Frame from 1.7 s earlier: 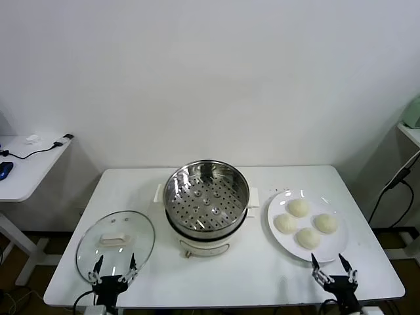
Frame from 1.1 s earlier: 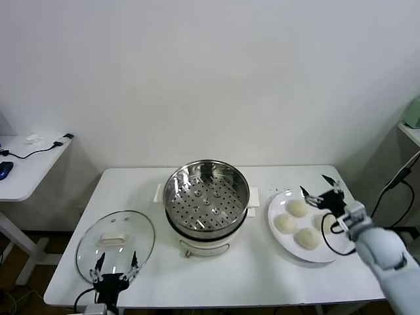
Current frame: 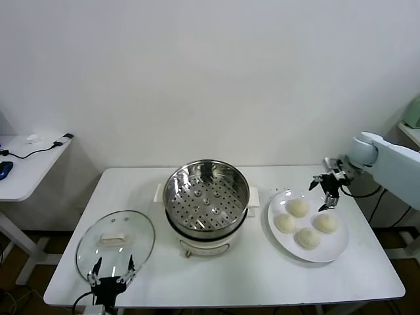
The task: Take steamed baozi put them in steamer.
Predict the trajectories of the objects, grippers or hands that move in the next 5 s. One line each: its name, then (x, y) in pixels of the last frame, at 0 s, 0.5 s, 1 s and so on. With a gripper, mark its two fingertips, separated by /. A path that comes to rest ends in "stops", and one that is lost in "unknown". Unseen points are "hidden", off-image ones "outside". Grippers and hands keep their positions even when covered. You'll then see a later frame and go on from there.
white baozi: (298, 207) (298, 207) (298, 207) (298, 207) (295, 199) (279, 171) (251, 175) (224, 180) (209, 182) stops
robot's right gripper: (310, 192)/(319, 213) (304, 195)/(311, 215) (298, 198)/(304, 218) (298, 200)/(303, 216) (298, 197)/(303, 212) (266, 155)/(276, 170) (211, 172)/(229, 181) (207, 179)/(225, 184) (201, 178)/(219, 184) (200, 173)/(223, 180) (241, 146)/(261, 162)

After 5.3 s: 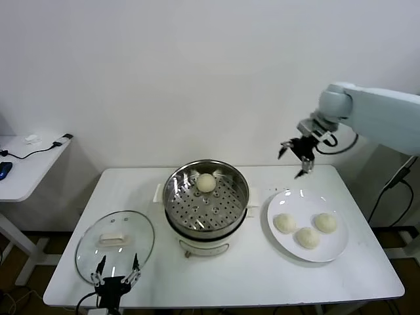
white baozi: (285, 223) (285, 223) (285, 223) (285, 223) (289, 216) (276, 202) (239, 176) (208, 179) (189, 194) (184, 199) (184, 199)
robot's right gripper: (283, 163)/(298, 183) (298, 199)/(307, 221) (291, 210)/(296, 232) (286, 213)/(290, 234) (286, 215)/(290, 231) (290, 186)/(295, 203) (243, 152)/(247, 171) (203, 176)/(207, 194) (189, 187)/(192, 204) (185, 188)/(189, 210) (215, 165)/(223, 188)

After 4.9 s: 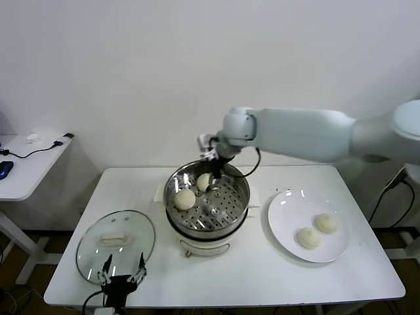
white baozi: (308, 238) (308, 238) (308, 238) (308, 238) (308, 238) (307, 234) (290, 183) (236, 183) (218, 195) (212, 207) (205, 219)
robot's right gripper: (203, 171)/(209, 194) (283, 177)/(293, 201) (311, 209)/(320, 233) (312, 223)/(319, 247) (308, 227)/(313, 251) (307, 230)/(311, 247) (291, 177)/(299, 193) (222, 177)/(239, 188) (201, 211)/(220, 215) (197, 224)/(217, 225) (193, 216)/(220, 218)

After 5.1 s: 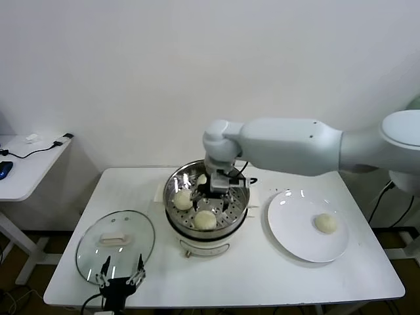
white baozi: (325, 223) (325, 223) (325, 223) (325, 223) (325, 223) (318, 216) (293, 184) (259, 172) (231, 189) (228, 200) (226, 201)
robot's right gripper: (197, 210)/(225, 213) (262, 157)/(284, 173) (319, 186)/(332, 207) (328, 208)/(336, 230) (324, 212)/(330, 233) (324, 216)/(329, 232) (308, 183)/(313, 199) (252, 163)/(258, 181) (226, 182)/(232, 200) (226, 193)/(231, 210) (221, 182)/(228, 204)

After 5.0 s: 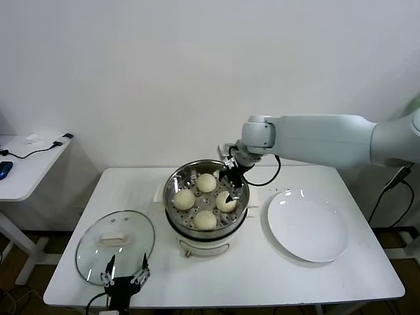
glass lid with white handle: (115, 247) (115, 247) (115, 247) (115, 247) (115, 247) (115, 247) (115, 247) (115, 247) (115, 247) (113, 245) (104, 231)
robot's left gripper: (114, 253)/(144, 251) (113, 248)/(143, 246) (104, 238)/(135, 237) (95, 232)/(127, 234) (92, 238)/(115, 248) (98, 235)/(111, 246) (103, 227)/(113, 240) (103, 223)/(112, 235) (107, 229)/(110, 234) (107, 231)/(108, 232) (95, 216)/(96, 217)
robot's right gripper: (221, 182)/(228, 204) (224, 134)/(219, 157) (280, 120)/(260, 134) (323, 172)/(299, 178) (336, 222)/(309, 223) (338, 239)/(311, 237) (345, 242)/(317, 239) stops

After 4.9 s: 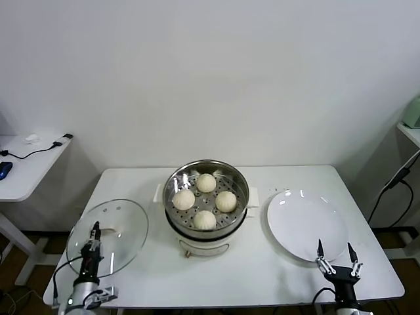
glass lid with white handle: (107, 238) (100, 206) (124, 188) (158, 189) (192, 190) (206, 194) stops
robot's left gripper: (99, 222)/(100, 223) (85, 185)/(86, 186) (114, 164)/(115, 166) (164, 164)/(165, 165) (192, 167)/(193, 168) (200, 171)/(201, 173) (202, 173)/(202, 175) (202, 174)/(202, 176) (204, 168)/(206, 180) (198, 161)/(207, 180) (165, 166)/(188, 182)
robot's right gripper: (346, 244)/(317, 240) (349, 243)/(319, 239) (343, 239)/(313, 237) (342, 239)/(312, 236) (342, 239)/(312, 236) (342, 238)/(312, 235) (342, 240)/(312, 237) (342, 240)/(312, 237) (340, 238)/(310, 236) (335, 238)/(306, 236) (333, 236)/(304, 234)

